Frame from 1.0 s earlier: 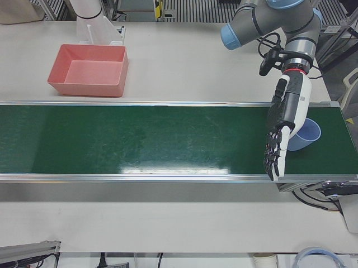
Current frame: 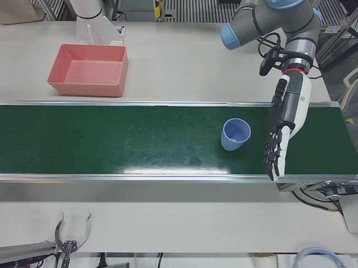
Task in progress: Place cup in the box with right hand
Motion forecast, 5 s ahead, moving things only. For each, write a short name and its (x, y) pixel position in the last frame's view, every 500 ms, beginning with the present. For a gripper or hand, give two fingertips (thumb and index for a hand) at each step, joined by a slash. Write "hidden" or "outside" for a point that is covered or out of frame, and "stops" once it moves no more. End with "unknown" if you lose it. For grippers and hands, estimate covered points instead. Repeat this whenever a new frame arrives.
blue plastic cup: (235, 135) (198, 134) (160, 134) (125, 134) (90, 133) (55, 133) (25, 133) hidden hidden hidden hidden
metal claw gripper: (62, 213)/(91, 214) (59, 212)/(96, 213) (55, 211)/(101, 212) stops

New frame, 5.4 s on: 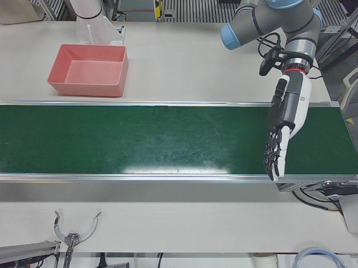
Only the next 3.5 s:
blue plastic cup: hidden hidden hidden (1, 21) (71, 63) (84, 71) (80, 69) (77, 68)
left robot hand: outside outside outside (7, 25)/(12, 50) (44, 24)/(45, 42) (49, 20)/(49, 37) outside outside

